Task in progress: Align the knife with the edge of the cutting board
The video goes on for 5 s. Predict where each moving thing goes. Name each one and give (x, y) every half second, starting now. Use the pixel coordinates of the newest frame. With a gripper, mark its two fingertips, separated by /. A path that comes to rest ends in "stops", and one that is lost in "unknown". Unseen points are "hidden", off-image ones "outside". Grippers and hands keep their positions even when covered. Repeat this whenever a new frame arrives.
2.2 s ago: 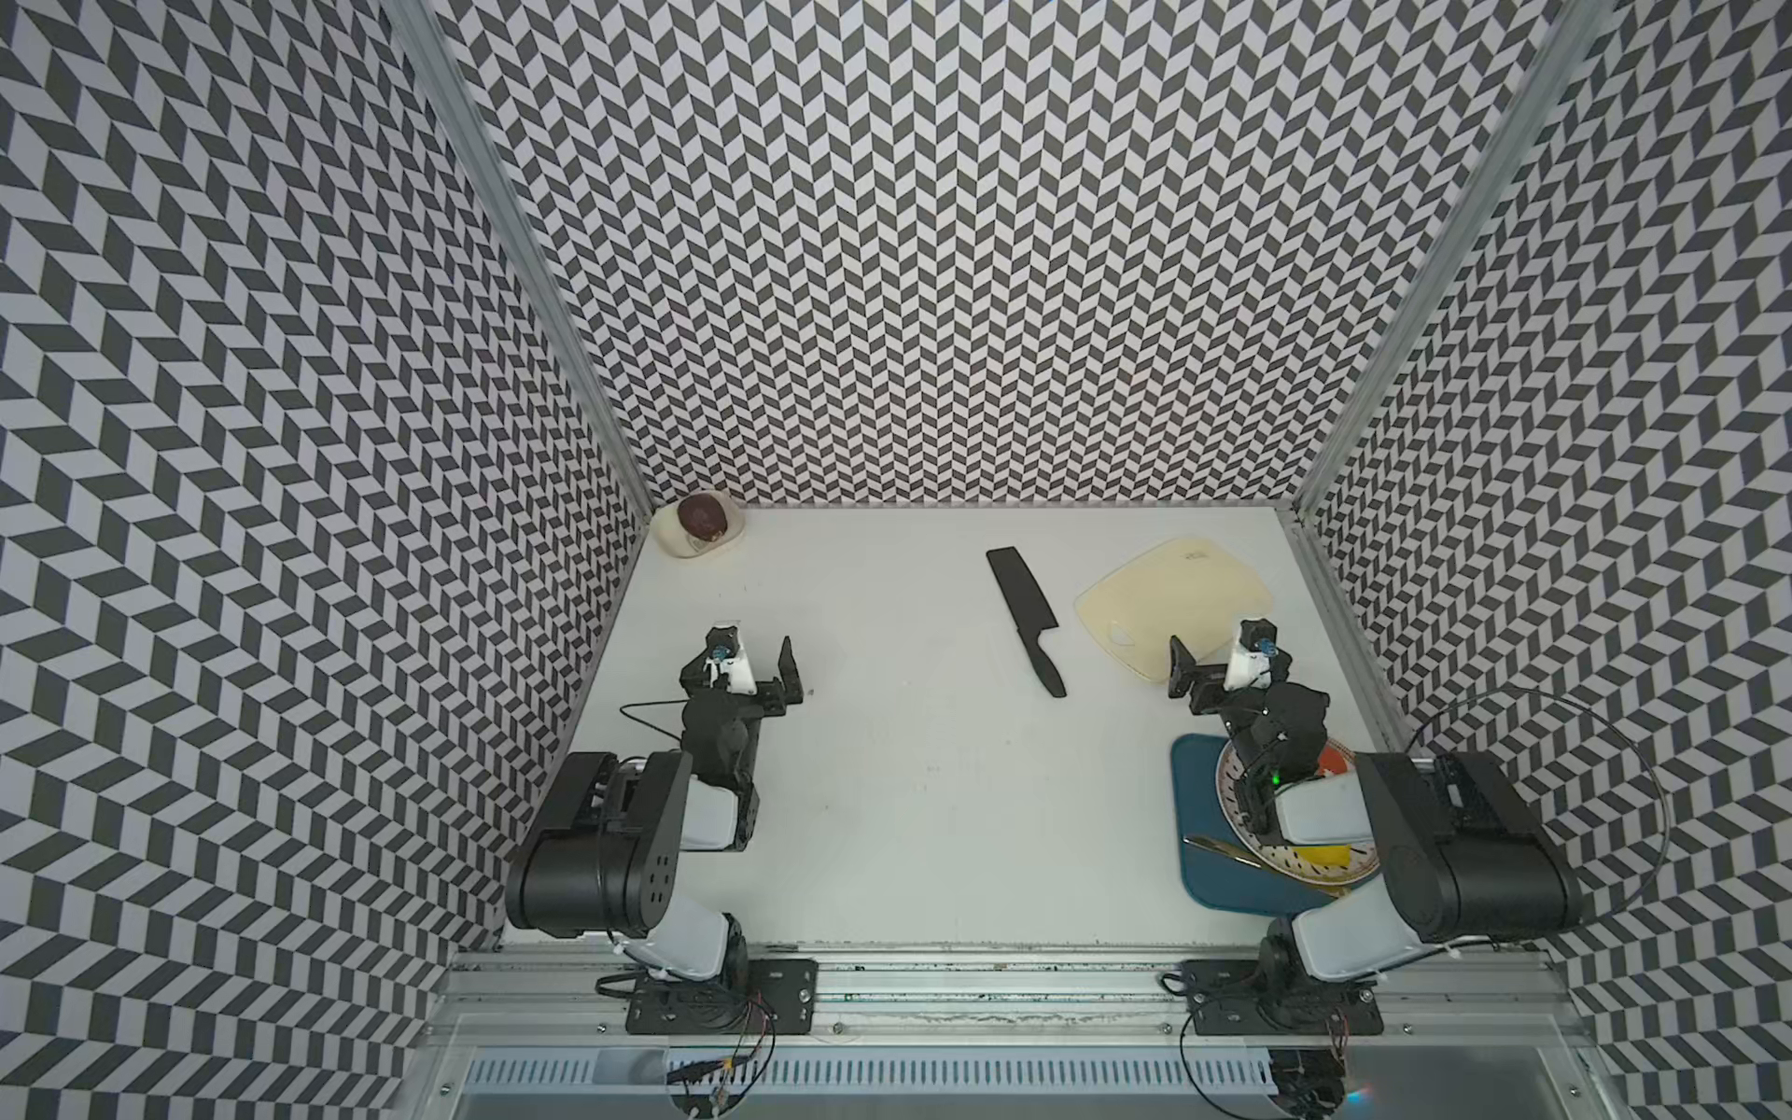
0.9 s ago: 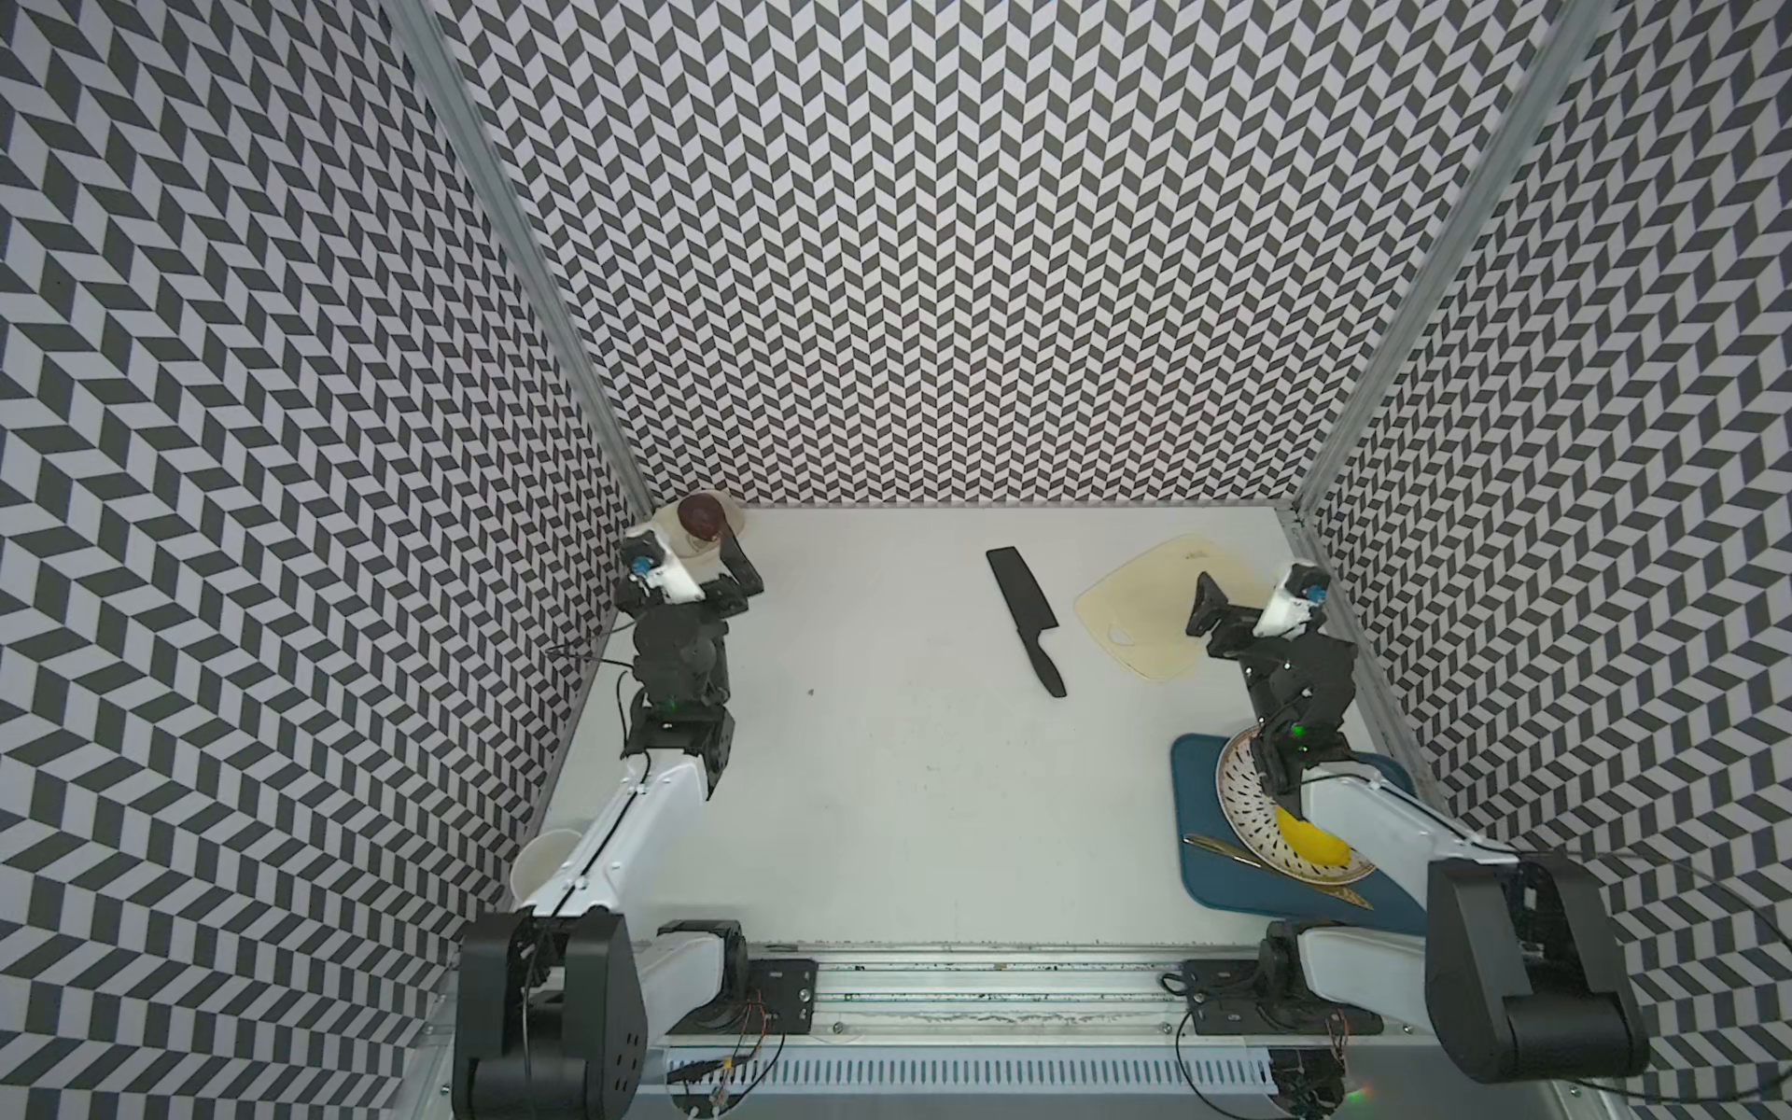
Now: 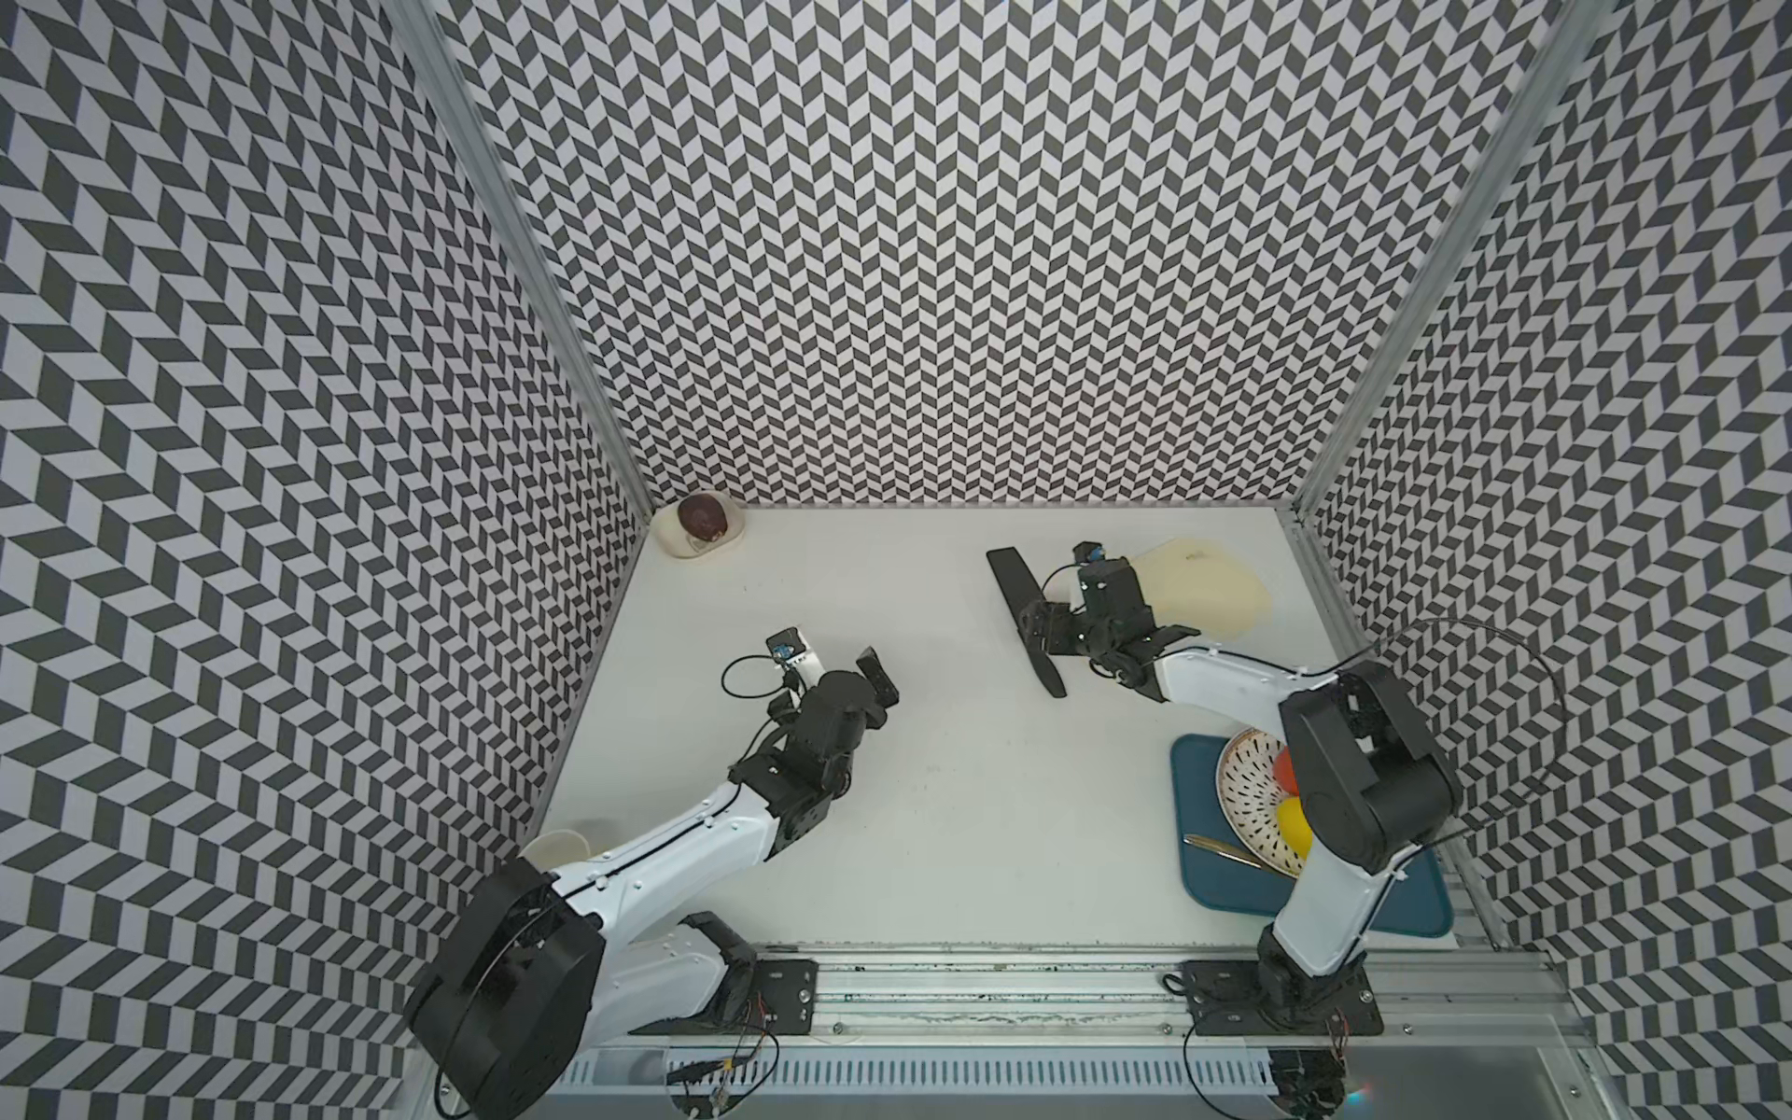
black knife: (1028, 616) (1028, 616) (1022, 618) (1001, 626) (981, 633) (977, 633) (977, 633) (977, 633) (963, 628) (897, 607) (857, 594)
pale yellow cutting board: (1176, 608) (1176, 608) (1163, 614) (1120, 637) (1084, 656) (1078, 659) (1078, 661) (1078, 661) (1077, 661) (1075, 661) (1060, 664)
robot's left gripper: (807, 682)/(870, 651) (836, 687)/(902, 664) (834, 689)/(901, 666) (830, 689)/(897, 665) (825, 690)/(892, 664) (829, 688)/(897, 664) (850, 680)/(918, 663) (922, 679)/(965, 682) (936, 677)/(962, 680) (859, 651)/(882, 647) (837, 659)/(882, 650)
robot's right gripper: (1027, 613)/(1079, 616) (1080, 600)/(1132, 612) (1044, 633)/(1100, 641) (992, 669)/(1049, 672) (932, 675)/(989, 675) (1004, 632)/(1066, 641) (1117, 591)/(1171, 616) (1119, 593)/(1172, 619) (1118, 595)/(1170, 622) (1109, 598)/(1162, 624) (1099, 607)/(1152, 631)

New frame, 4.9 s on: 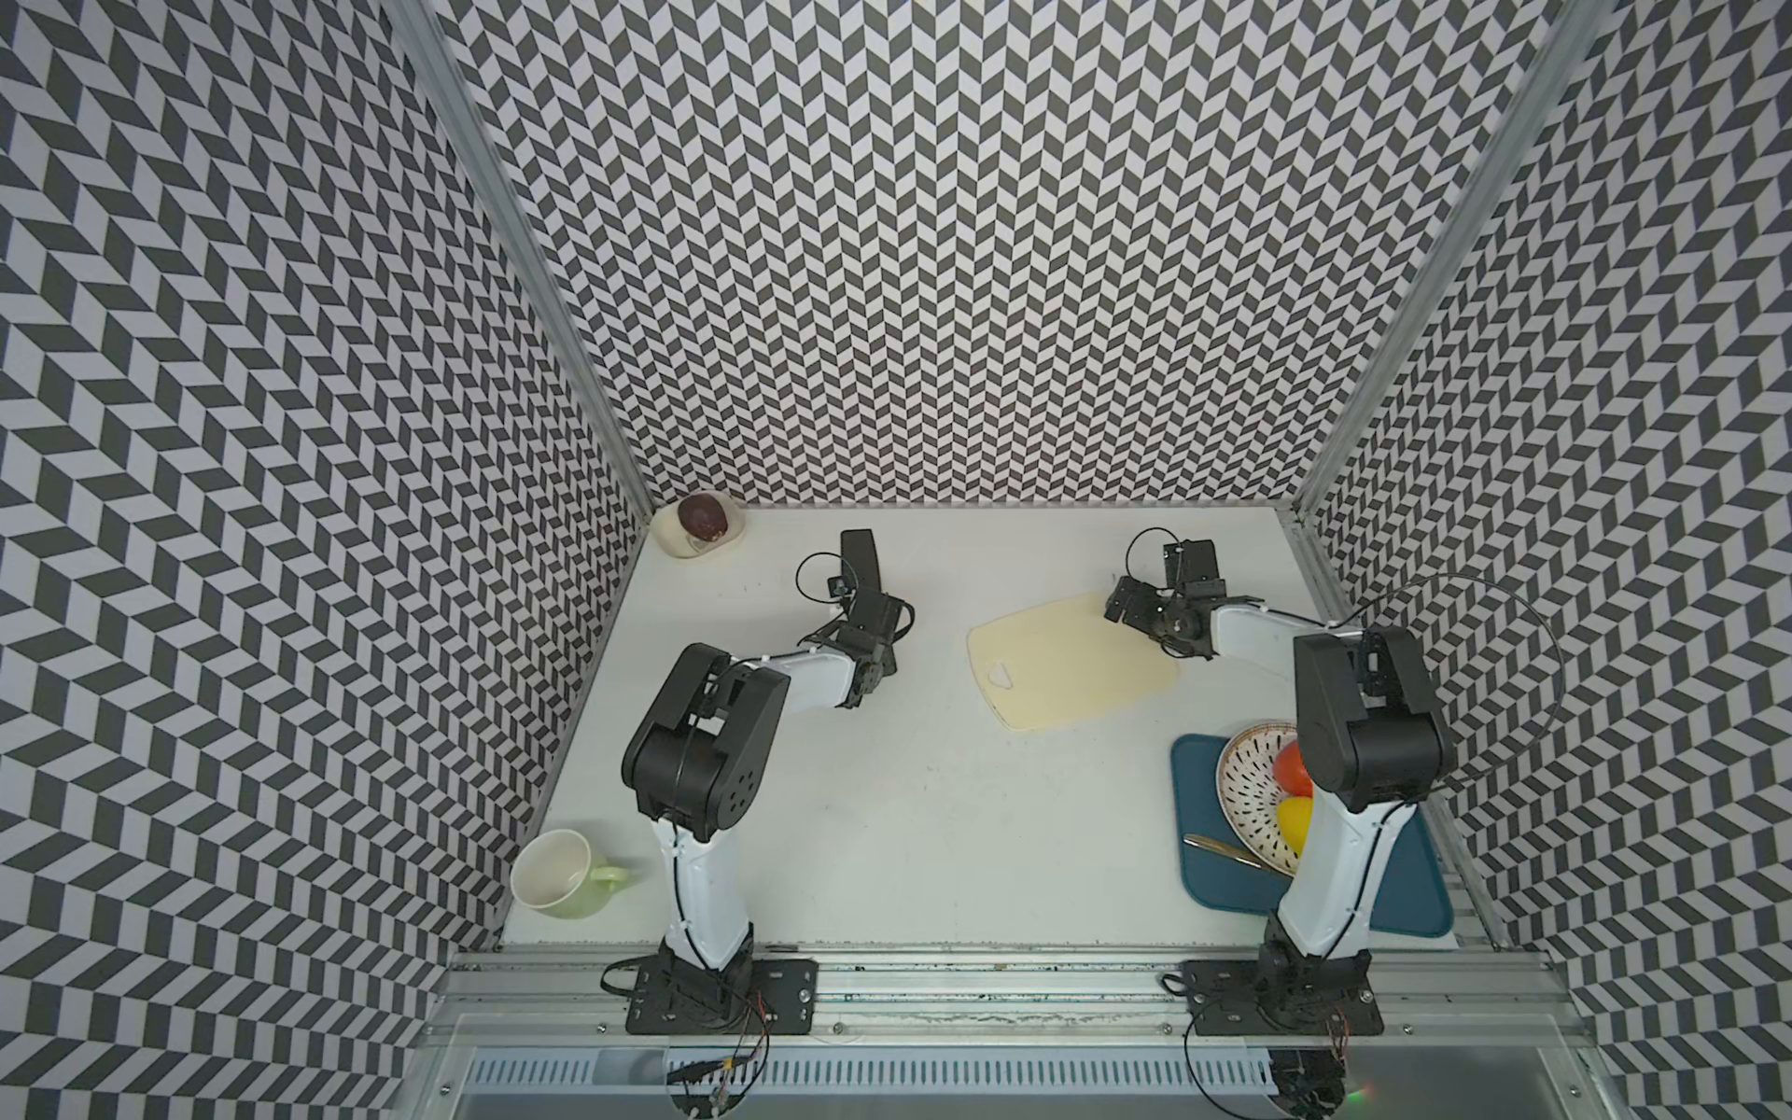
pale yellow cutting board: (1072, 661) (1008, 678) (974, 678) stops
robot's left gripper: (830, 656)/(874, 646) (849, 657)/(901, 646) (842, 659)/(895, 647) (810, 641)/(854, 624) (836, 605)/(871, 595) (830, 618)/(858, 614) (831, 626)/(861, 622) (831, 621)/(855, 619) (830, 622)/(852, 621) (833, 622)/(848, 621) (833, 604)/(849, 601)
robot's right gripper: (1107, 601)/(1159, 627) (1047, 649)/(1103, 667) (1018, 661)/(1074, 676) (1058, 644)/(1116, 658) (1047, 686)/(1098, 683) (1052, 682)/(1105, 678) stops

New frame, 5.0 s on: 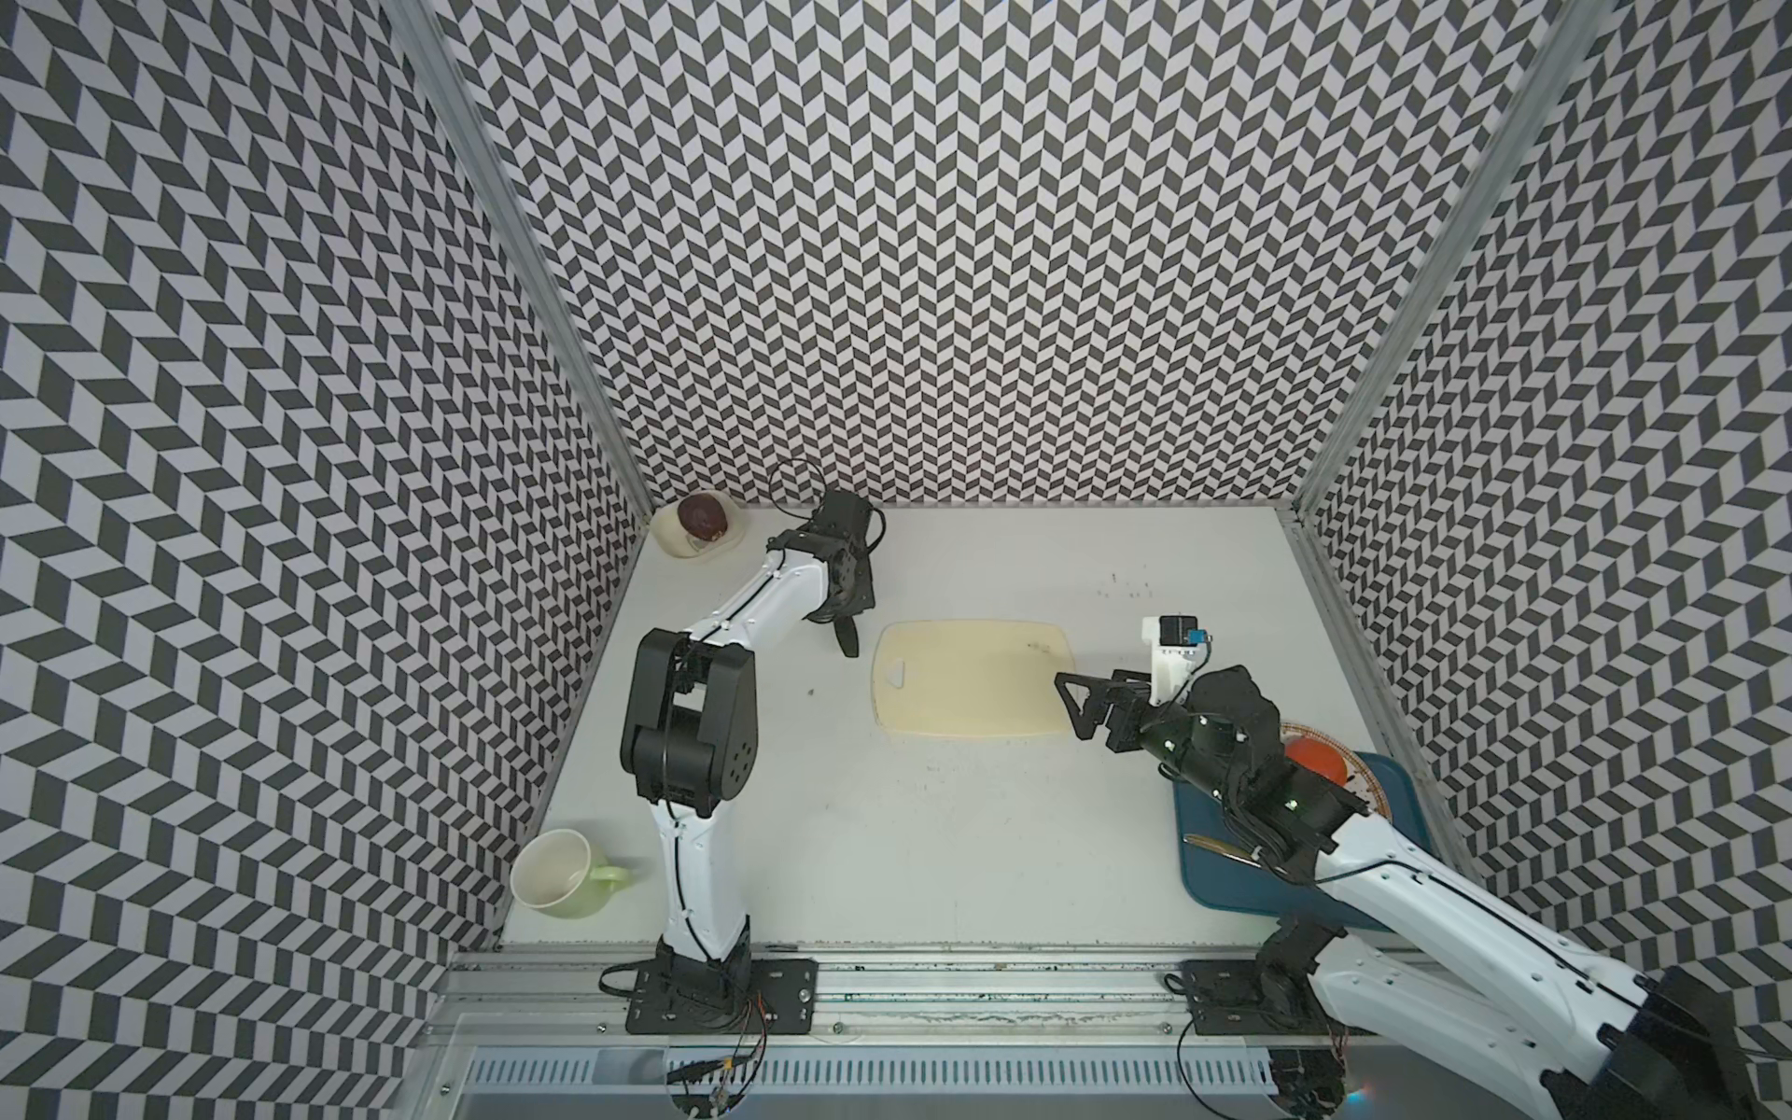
black knife: (848, 577) (958, 652) (1008, 703) (1020, 707) (1032, 710) stops
robot's left gripper: (833, 604)/(849, 601) (936, 689)/(953, 688) (994, 747)/(1011, 746) (1019, 750)/(1036, 749) (1027, 752)/(1045, 750) (1026, 753)/(1051, 751) (1021, 749)/(1061, 746) (975, 688)/(1049, 675) (779, 658)/(847, 625) (680, 644)/(747, 615) (677, 652)/(745, 627)
robot's right gripper: (1057, 678)/(1112, 676) (1084, 669)/(1145, 675) (1121, 681)/(1180, 693) (1125, 680)/(1185, 693) (1126, 681)/(1185, 695) (1127, 681)/(1186, 694) (1127, 681)/(1186, 694) (1139, 676)/(1201, 690) (1120, 649)/(1193, 653) (1185, 626)/(1258, 638) (1187, 647)/(1260, 654)

